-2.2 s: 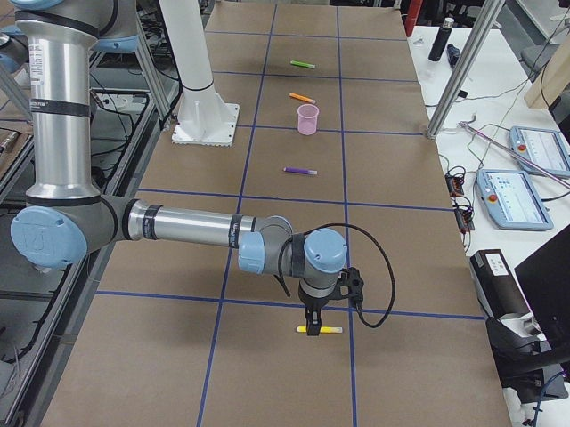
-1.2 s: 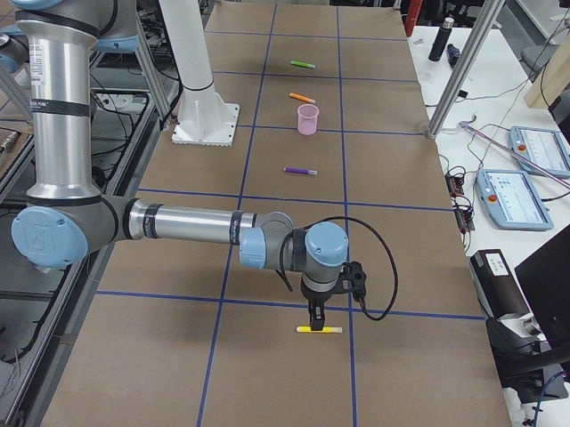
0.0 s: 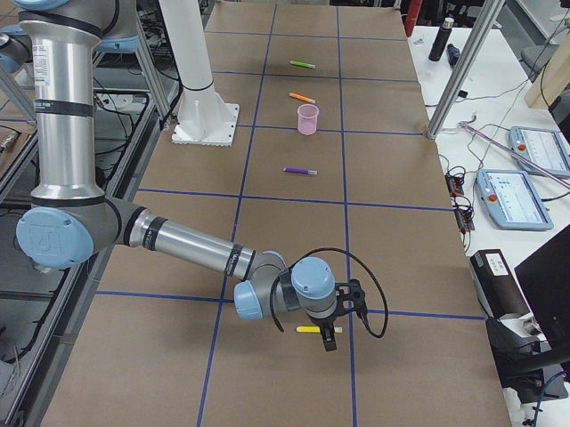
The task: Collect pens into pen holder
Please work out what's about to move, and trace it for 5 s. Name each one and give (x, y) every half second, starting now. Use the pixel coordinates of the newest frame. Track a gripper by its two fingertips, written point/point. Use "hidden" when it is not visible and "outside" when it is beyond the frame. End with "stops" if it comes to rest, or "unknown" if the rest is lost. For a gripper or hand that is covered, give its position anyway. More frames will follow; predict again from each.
robot's right gripper: (325, 309)/(332, 341) (327, 304)/(330, 332) (335, 307)/(338, 332) (334, 316)/(335, 334) (331, 322)/(332, 337) (330, 326)/(331, 336) (332, 327)/(332, 331) (338, 322)/(338, 323) (337, 318)/(338, 332) (334, 323)/(335, 336) (335, 324)/(335, 336)

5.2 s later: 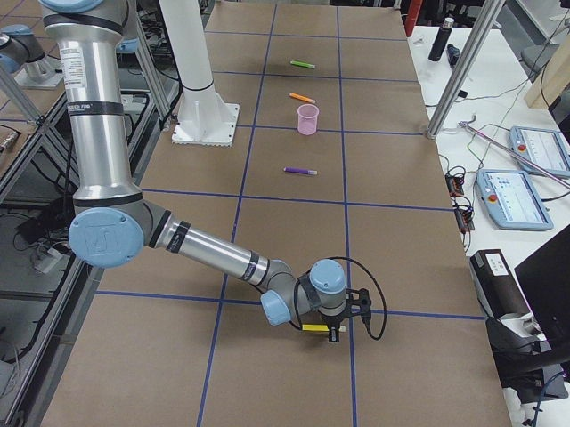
yellow pen: (322, 328) (322, 328) (322, 328) (322, 328) (322, 328) (323, 327) (339, 306) (361, 261) (366, 203) (353, 154) (332, 114)
robot's left gripper: outside outside outside outside outside outside outside outside outside outside/(336, 6) (345, 10)/(336, 16)
robot's right gripper: (335, 324)/(336, 335) (336, 324)/(337, 334) (337, 325)/(337, 335) (337, 325)/(337, 334) (336, 325)/(337, 333) (336, 326)/(337, 332) (348, 312)/(349, 317) (378, 257)/(380, 262) (378, 196)/(381, 200) (365, 140)/(368, 143) (341, 103)/(343, 106)

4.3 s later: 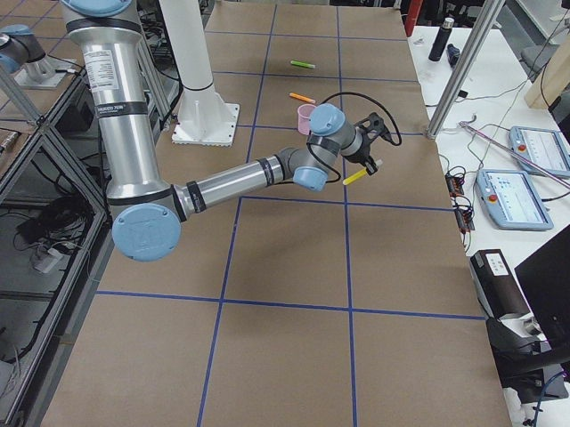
yellow pen: (362, 173) (342, 133) (324, 102) (319, 106) (313, 111) (309, 115) (308, 118) hidden hidden hidden (308, 118)
robot's left gripper: outside/(335, 1) (345, 5)/(336, 12) (344, 13)/(336, 19) (344, 15)/(336, 21) (344, 16)/(336, 22) (344, 16)/(336, 22) (341, 23)/(335, 30) (331, 43)/(326, 51) (319, 56)/(314, 64) (314, 62)/(310, 68) (312, 65)/(310, 69)
robot's right gripper: (373, 163)/(375, 167) (355, 117)/(357, 121) (331, 93)/(333, 96) (324, 89)/(326, 92) (320, 92)/(322, 94) (316, 84)/(322, 95) (329, 87)/(336, 104) (352, 113)/(358, 132) (362, 140)/(372, 160) (362, 159)/(374, 178) (361, 166)/(373, 186)

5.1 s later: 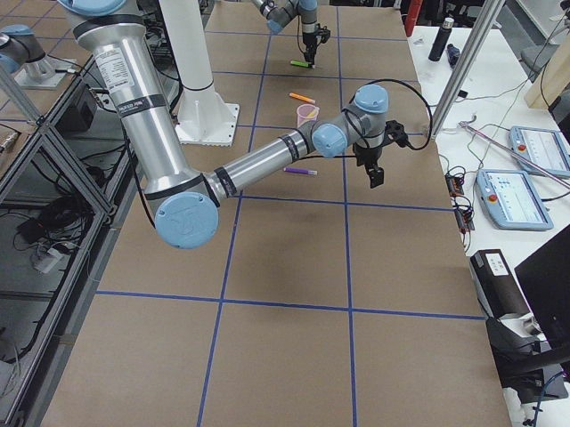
green pen: (303, 64) (303, 64) (303, 64) (307, 64) (314, 64) (321, 64) (323, 72) (320, 88) (317, 99) hidden hidden
robot's left gripper: (312, 66)/(310, 69) (311, 66)/(309, 69) (311, 67)/(309, 69) (311, 66)/(310, 68) (322, 63)/(320, 64) (333, 58)/(331, 59) (330, 73)/(327, 73) (328, 90)/(325, 90) (324, 94)/(320, 94) (324, 90)/(310, 90) (326, 79)/(313, 83)
robot's right gripper: (361, 166)/(373, 186) (360, 167)/(373, 187) (360, 168)/(373, 188) (360, 169)/(373, 189) (359, 174)/(372, 194) (359, 174)/(373, 194) (360, 173)/(373, 193) (360, 172)/(373, 192) (360, 172)/(374, 192) (363, 166)/(374, 186) (358, 148)/(365, 167)

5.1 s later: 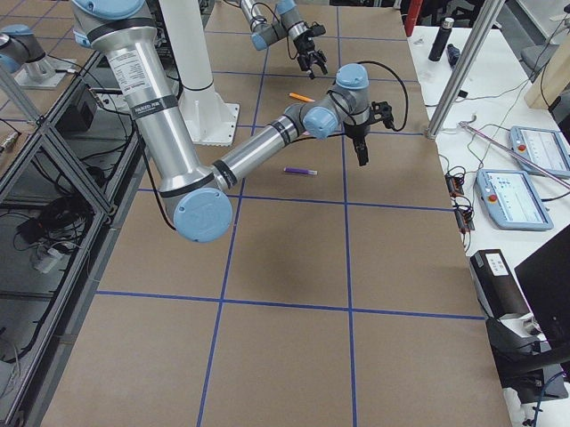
purple pen: (300, 171) (300, 171) (300, 171) (300, 171) (300, 171) (300, 171) (300, 170) (302, 166) (310, 146) (318, 126) (321, 110)
robot's left gripper: (326, 75)/(314, 80) (328, 50)/(319, 57) (326, 38)/(320, 44) stops
robot's right gripper: (357, 145)/(363, 165) (345, 137)/(346, 156) (331, 145)/(329, 162) (317, 156)/(313, 172) (309, 164)/(306, 177) (307, 167)/(305, 176) (306, 169)/(305, 176) (307, 169)/(306, 172) (318, 153)/(318, 156) (332, 127)/(332, 131) (326, 107)/(325, 110)

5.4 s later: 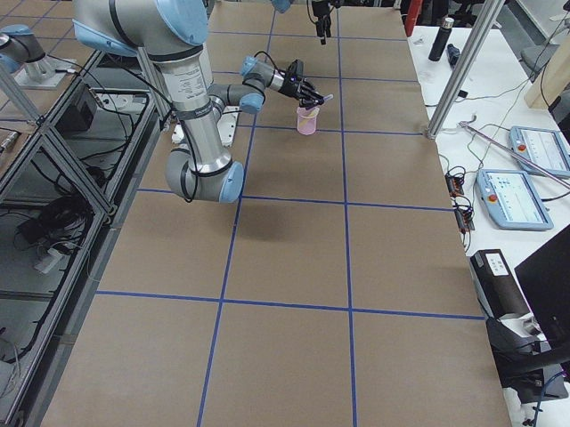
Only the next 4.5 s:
purple pen: (318, 103) (313, 110) (308, 116) (307, 118) hidden hidden hidden (307, 119) stops
robot's left gripper: (328, 39)/(323, 46) (329, 40)/(324, 46) (329, 40)/(324, 47) (328, 51)/(321, 57) (320, 66)/(314, 73) (313, 86)/(307, 94) (312, 93)/(306, 102) (311, 98)/(307, 104) stops
robot's right gripper: (323, 101)/(323, 104) (322, 101)/(322, 104) (321, 92)/(320, 106) (334, 94)/(333, 111) (353, 112)/(353, 130) (362, 128)/(365, 148) (365, 142)/(371, 163) (366, 149)/(373, 170) stops

